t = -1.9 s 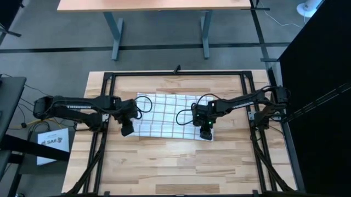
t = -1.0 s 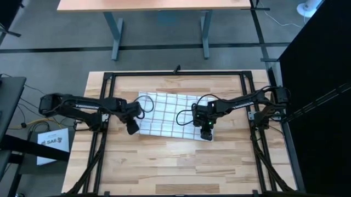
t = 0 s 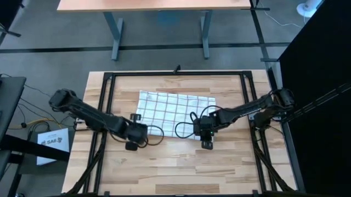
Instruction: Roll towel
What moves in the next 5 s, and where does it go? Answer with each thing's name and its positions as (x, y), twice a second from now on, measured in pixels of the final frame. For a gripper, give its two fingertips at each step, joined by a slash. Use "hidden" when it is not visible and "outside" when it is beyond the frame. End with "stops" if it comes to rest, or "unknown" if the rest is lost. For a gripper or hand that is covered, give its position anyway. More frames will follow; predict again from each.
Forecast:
white checkered towel: (175, 115) (175, 115) (175, 115) (175, 116) (175, 116) (176, 120) (177, 127) (176, 121) (174, 113) (175, 106) (177, 104)
robot's left gripper: (141, 130)/(140, 133) (145, 133)/(144, 136) (145, 130)/(145, 136) (146, 129)/(146, 135) (147, 128)/(147, 133) (147, 134)/(147, 134) (146, 141)/(146, 141) (148, 125)/(148, 125) (148, 113)/(148, 113) (148, 113)/(148, 113) (150, 107)/(150, 108)
robot's right gripper: (200, 140)/(201, 136) (201, 140)/(201, 136) (201, 142)/(202, 134) (201, 143)/(203, 135) (201, 142)/(202, 135) (204, 142)/(204, 142) (207, 151)/(207, 151) (207, 143)/(207, 143) (206, 129)/(206, 129) (207, 115)/(207, 115) (208, 113)/(209, 111)

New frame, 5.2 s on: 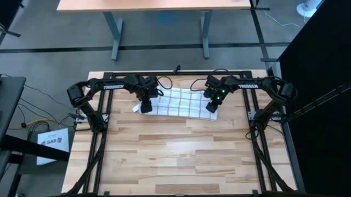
white checkered towel: (178, 103) (178, 103) (178, 102) (176, 105) (177, 115) (180, 119) stops
robot's left gripper: (149, 101)/(150, 105) (151, 99)/(151, 103) (152, 102)/(153, 106) (148, 110)/(149, 114) (146, 121)/(147, 126) (152, 112)/(153, 117) (152, 129)/(152, 134) (155, 129)/(154, 134) (155, 132)/(155, 138) (154, 128)/(154, 134) (154, 127)/(154, 127)
robot's right gripper: (209, 111)/(211, 108) (204, 111)/(204, 107) (206, 116)/(207, 112) (206, 119)/(206, 115) (207, 131)/(206, 127) (207, 132)/(207, 128) (208, 138)/(207, 132) (207, 136)/(207, 131) (206, 137)/(206, 130) (206, 137)/(207, 129) (207, 133)/(207, 129)

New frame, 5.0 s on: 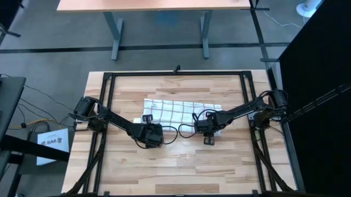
white checkered towel: (181, 117) (182, 125) (180, 130) (180, 128) (183, 125) (184, 123) (183, 121) (183, 118) (183, 116) stops
robot's left gripper: (154, 127)/(154, 127) (152, 134)/(152, 134) (149, 135)/(149, 135) (149, 127)/(149, 127) (150, 122)/(150, 122) (154, 121)/(154, 121) (148, 120)/(149, 122) (151, 113)/(151, 116) (149, 112)/(150, 115) (151, 97)/(152, 104) (151, 105)/(152, 112)
robot's right gripper: (207, 133)/(207, 129) (207, 141)/(207, 141) (207, 150)/(207, 150) (208, 134)/(209, 134) (210, 129)/(211, 129) (213, 128)/(214, 128) (216, 125)/(217, 123) (218, 121)/(219, 118) (217, 118)/(219, 114) (212, 112)/(214, 107) (211, 118)/(212, 112)

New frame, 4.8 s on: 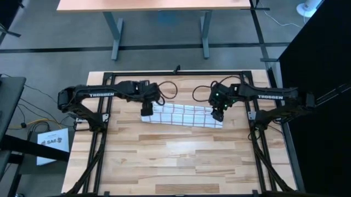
white checkered towel: (183, 115) (183, 115) (183, 115) (183, 115) (182, 116) (180, 120) (181, 127) (179, 122) (178, 118) (179, 115) (179, 114)
robot's left gripper: (151, 96)/(152, 103) (153, 116)/(153, 123) (157, 119)/(157, 125) (156, 117)/(156, 123) (157, 122)/(157, 122) (154, 128)/(154, 128) (152, 129)/(152, 129) (151, 120)/(151, 120) (149, 114)/(149, 114) (149, 111)/(150, 112) (147, 103)/(147, 107)
robot's right gripper: (211, 114)/(213, 109) (211, 125)/(210, 118) (212, 129)/(212, 122) (210, 129)/(211, 122) (209, 125)/(209, 123) (209, 131)/(209, 131) (212, 136)/(212, 136) (211, 125)/(211, 125) (212, 119)/(212, 119) (212, 116)/(212, 116) (212, 109)/(213, 107)

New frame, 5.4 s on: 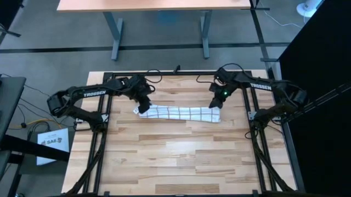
robot's left gripper: (151, 101)/(152, 105) (150, 113)/(151, 116) (150, 115)/(151, 117) (146, 118)/(147, 120) (154, 110)/(155, 112) (153, 109)/(154, 111) (150, 113)/(152, 115) (153, 109)/(154, 110) (168, 102)/(169, 104) (177, 110)/(176, 110) (177, 113)/(177, 113)
robot's right gripper: (209, 108)/(210, 106) (205, 117)/(205, 116) (209, 119)/(209, 118) (213, 120)/(214, 119) (203, 115)/(203, 114) (198, 116)/(199, 115) (204, 117)/(205, 116) (202, 113)/(203, 111) (183, 113)/(183, 112) (179, 115)/(180, 114) (182, 114)/(183, 114)

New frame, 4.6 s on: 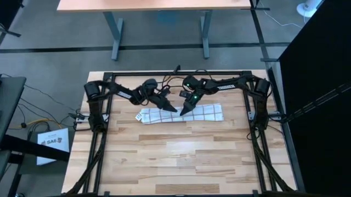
white checkered towel: (182, 114) (183, 114) (185, 113) (188, 112) (187, 112) (185, 111) (183, 110) (180, 109) (176, 108) stops
robot's left gripper: (177, 112)/(177, 112) (177, 113)/(177, 113) (176, 114)/(176, 114) (175, 111)/(175, 111) (159, 113)/(159, 116) (151, 115)/(152, 117) (145, 111)/(146, 114) (141, 111)/(142, 113) (144, 109)/(145, 111) (156, 103)/(156, 103) (151, 107)/(151, 107)
robot's right gripper: (180, 115)/(181, 114) (182, 116)/(183, 115) (191, 119)/(192, 118) (189, 109)/(190, 107) (207, 112)/(207, 110) (212, 114)/(213, 111) (210, 114)/(211, 112) (213, 112)/(214, 110) (207, 104)/(209, 101) (206, 102)/(206, 102) (209, 100)/(209, 100)

